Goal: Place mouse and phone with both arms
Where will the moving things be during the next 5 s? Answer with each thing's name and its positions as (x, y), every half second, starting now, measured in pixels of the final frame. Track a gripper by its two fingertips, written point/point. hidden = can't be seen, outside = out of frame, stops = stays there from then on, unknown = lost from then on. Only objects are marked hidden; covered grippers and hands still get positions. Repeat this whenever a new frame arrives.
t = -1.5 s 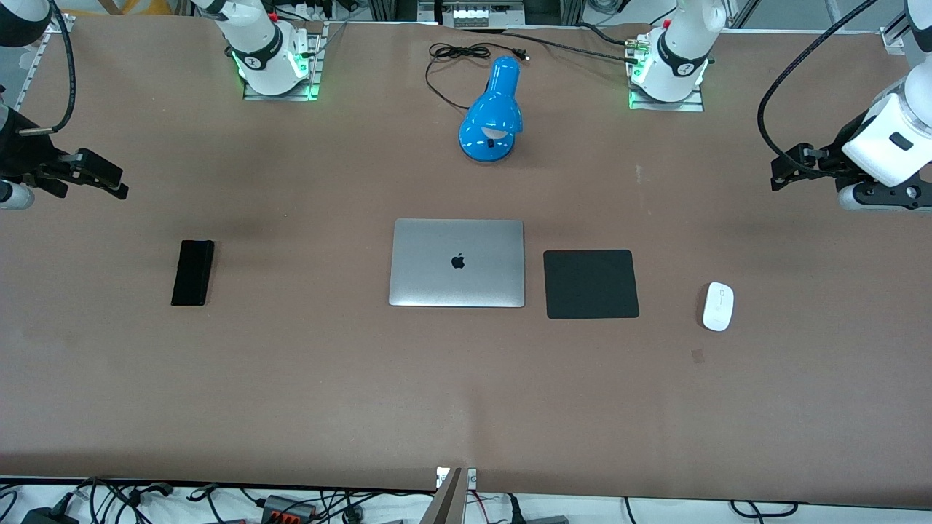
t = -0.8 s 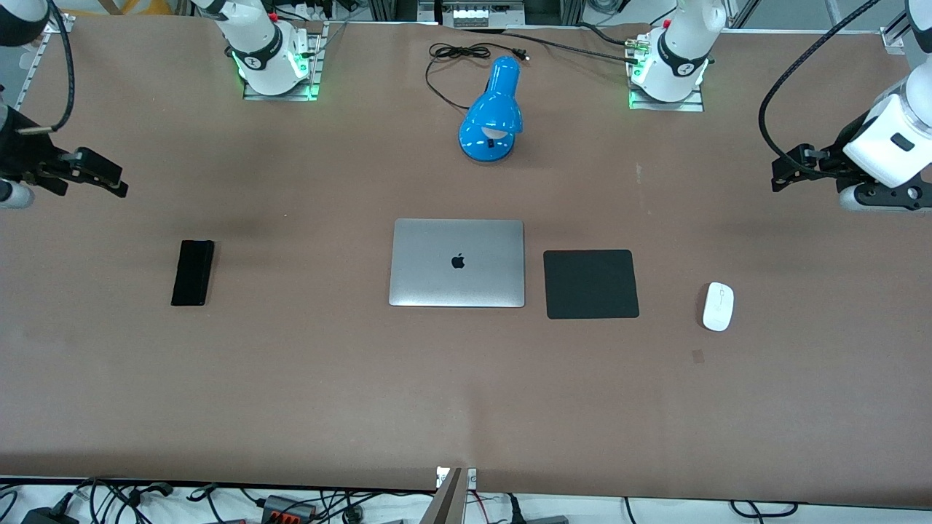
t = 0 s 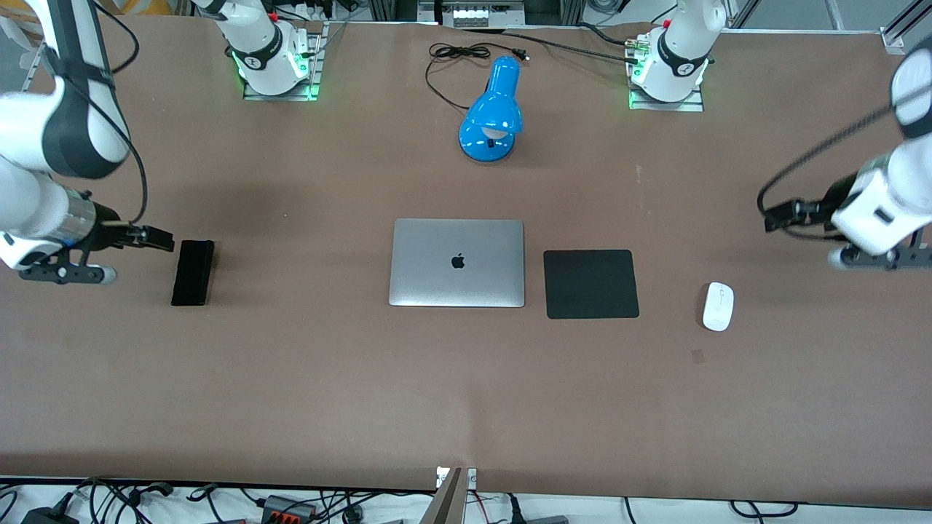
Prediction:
black phone: (192, 272) (192, 272) (192, 272) (192, 272) (192, 272) (204, 274) (235, 277) (266, 281) (315, 277) (349, 274) (353, 273)
white computer mouse: (718, 306) (718, 306) (718, 306) (718, 306) (717, 306) (707, 305) (684, 301) (662, 298) (629, 292) (602, 288) (599, 288)
robot's left gripper: (767, 228)/(821, 228) (724, 286)/(766, 285) (707, 303)/(746, 308) (703, 303)/(741, 310) (697, 301)/(734, 308) (702, 306)/(726, 310) (702, 309)/(727, 314) (664, 300)/(689, 306) (613, 290)/(637, 294) (585, 286)/(609, 288) (584, 288)/(619, 289)
robot's right gripper: (123, 244)/(169, 247) (148, 259)/(188, 263) (165, 273)/(201, 277) (169, 271)/(205, 275) (172, 268)/(208, 272) (175, 266)/(208, 269) (180, 266)/(210, 268) (230, 281)/(261, 279) (304, 271)/(335, 271) (335, 268)/(365, 270) (338, 268)/(368, 269)

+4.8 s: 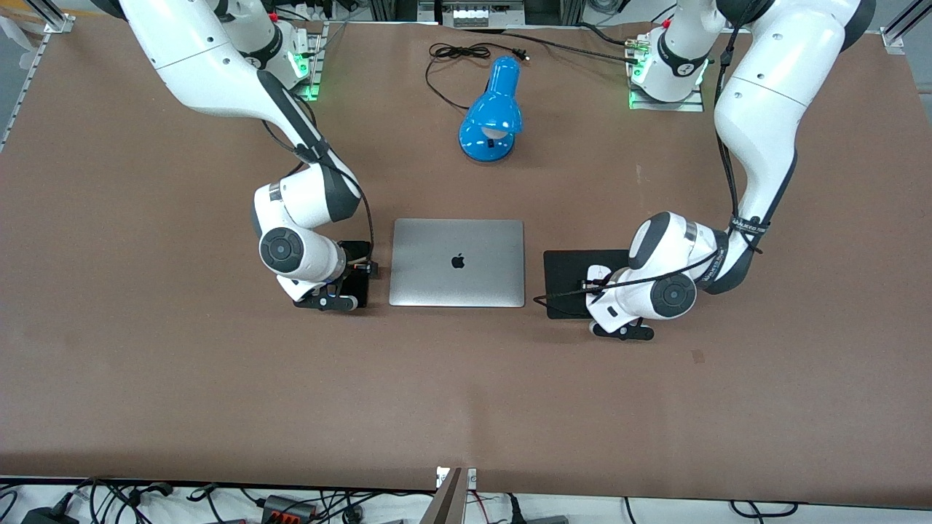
robot's left gripper: (584, 286)/(611, 288) (625, 290)/(666, 288) (732, 271)/(781, 261) (782, 234)/(836, 220) (758, 215)/(815, 204) stops
robot's right gripper: (337, 268)/(367, 270) (340, 266)/(370, 268) (315, 274)/(355, 276) (210, 268)/(258, 277) (94, 269)/(149, 273) (38, 246)/(99, 249) (61, 214)/(119, 216) (66, 202)/(122, 205) stops

